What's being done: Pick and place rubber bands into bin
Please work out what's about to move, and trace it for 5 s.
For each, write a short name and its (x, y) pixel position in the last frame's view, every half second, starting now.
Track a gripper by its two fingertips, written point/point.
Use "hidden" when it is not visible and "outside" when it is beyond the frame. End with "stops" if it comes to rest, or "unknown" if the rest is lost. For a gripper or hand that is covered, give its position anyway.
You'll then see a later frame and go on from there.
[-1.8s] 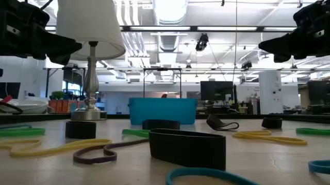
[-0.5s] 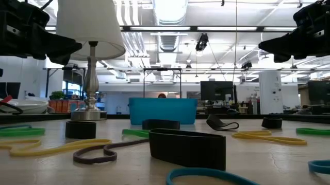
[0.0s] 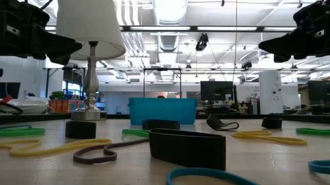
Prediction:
robot's left gripper: (80, 53)/(75, 51) (80, 53)/(75, 51) (80, 53)/(75, 51) (80, 53)/(75, 51) (80, 53)/(75, 51) (80, 53)/(75, 51) (81, 22)/(76, 17) (79, 7)/(74, 2) outside (88, 9)/(83, 5) (94, 30)/(89, 26)
robot's right gripper: (260, 46)/(258, 47) (259, 46)/(258, 47) (260, 46)/(258, 47) (260, 46)/(258, 47) (259, 46)/(258, 47) (260, 46)/(258, 47) (259, 37)/(258, 38) (261, 21)/(260, 22) (267, 6)/(266, 7) (251, 60)/(250, 60) (254, 83)/(253, 83)

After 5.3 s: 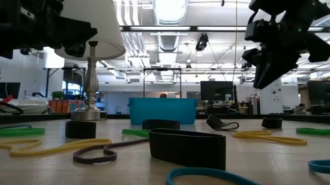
wide black rubber band: (272, 123) (272, 123) (273, 123) (274, 123) (275, 123) (268, 118) (260, 111) (240, 102) (203, 88) (172, 79) (169, 86)
robot's left gripper: (96, 30)/(91, 26) (97, 33)/(92, 29) (98, 36)/(93, 32) (98, 39)/(93, 35) (98, 40)/(94, 36) (99, 40)/(94, 36) (99, 41)/(94, 38) (99, 40)/(94, 37) (100, 39)/(95, 36) (100, 41)/(95, 38) (100, 42)/(96, 39)
robot's right gripper: (259, 89)/(256, 89) (269, 101)/(262, 100) (277, 124)/(272, 123) (274, 120)/(270, 119) (275, 119)/(271, 118) (275, 127)/(272, 126) (270, 124)/(269, 124) (225, 89)/(225, 89) (180, 53)/(180, 53) (169, 85)/(169, 85) (169, 84)/(170, 83)

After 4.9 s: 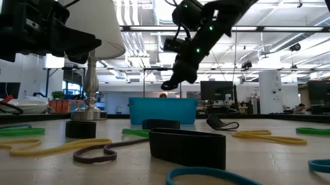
wide black rubber band: (80, 129) (80, 129) (80, 129) (80, 129) (80, 129) (80, 129) (80, 129) (80, 129) (77, 129) (98, 112) (125, 90)
robot's left gripper: (100, 42)/(96, 39) (100, 43)/(95, 39) (94, 65)/(89, 62) (107, 65)/(101, 61) (117, 91)/(110, 90) (104, 92)/(96, 93) (98, 103)/(90, 107) (95, 105)/(87, 108) (93, 128)/(86, 134) (94, 126)/(94, 126) (133, 68)/(133, 69)
robot's right gripper: (169, 86)/(169, 84) (167, 83)/(168, 82) (174, 76)/(174, 76) (224, 33)/(220, 34) outside (302, 8)/(296, 8) outside (291, 12)/(287, 12) (292, 10)/(287, 10) (292, 7)/(287, 7) (291, 3)/(287, 4)

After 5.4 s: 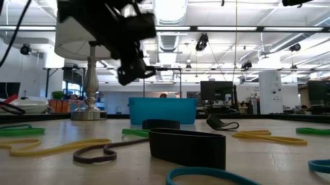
wide black rubber band: (146, 72) (151, 79) (156, 86) (161, 94) hidden hidden hidden hidden hidden hidden hidden
robot's left gripper: (146, 69)/(146, 69) (157, 84)/(157, 85) (158, 85)/(158, 87) (157, 82)/(158, 84) (154, 64)/(155, 65) (119, 69)/(117, 71) (108, 57)/(105, 59) (109, 54)/(105, 55) stops
robot's right gripper: (289, 3)/(285, 4) (289, 4)/(285, 4) (289, 4)/(285, 4) (288, 5)/(284, 6) (284, 10)/(280, 11) (241, 46)/(238, 47) (223, 91)/(217, 90) (221, 109)/(213, 106) (221, 125)/(214, 121) (215, 121)/(213, 120) (218, 123)/(218, 122)

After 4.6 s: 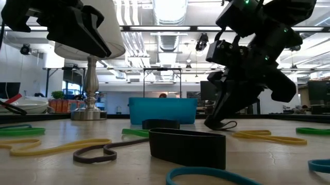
twisted black rubber band: (220, 123) (213, 116) (189, 95) (171, 73) (170, 87) hidden hidden hidden hidden hidden hidden
robot's left gripper: (109, 54)/(105, 55) (109, 54)/(105, 55) (108, 55)/(105, 56) (108, 55)/(105, 56) (108, 56)/(104, 57) (107, 58)/(103, 59) (87, 86)/(83, 88) (62, 102)/(57, 103) (39, 126)/(32, 129) (38, 130)/(32, 133) (47, 125)/(47, 125)
robot's right gripper: (215, 121)/(213, 121) (216, 122)/(216, 122) (186, 90)/(186, 90) (166, 64)/(166, 64) (169, 84)/(169, 84) (167, 86)/(168, 85) (181, 65)/(179, 64) (229, 19)/(220, 21) outside/(247, 1) (258, 11)/(249, 14) (258, 14)/(249, 16)

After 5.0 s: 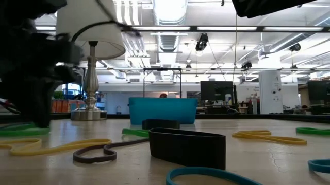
green rubber band: (25, 130) (93, 98) (131, 61) (146, 61) (153, 71) (154, 84) (158, 90) (160, 91) hidden hidden hidden
robot's left gripper: (47, 125)/(47, 125) (103, 88)/(103, 88) (137, 49)/(137, 49) (147, 55)/(147, 55) (154, 68)/(154, 68) (155, 81)/(155, 81) (156, 81)/(156, 81) (156, 83)/(157, 84) (150, 74)/(152, 77) (122, 58)/(119, 59) (99, 49)/(93, 50)
robot's right gripper: (258, 14)/(249, 16) (258, 14)/(249, 17) (258, 14)/(250, 17) (259, 14)/(250, 17) (259, 15)/(250, 17) (259, 17)/(250, 19) (260, 18)/(251, 20) (260, 18)/(251, 20) (261, 23)/(252, 25) (233, 21)/(225, 21) (166, 87)/(162, 84)

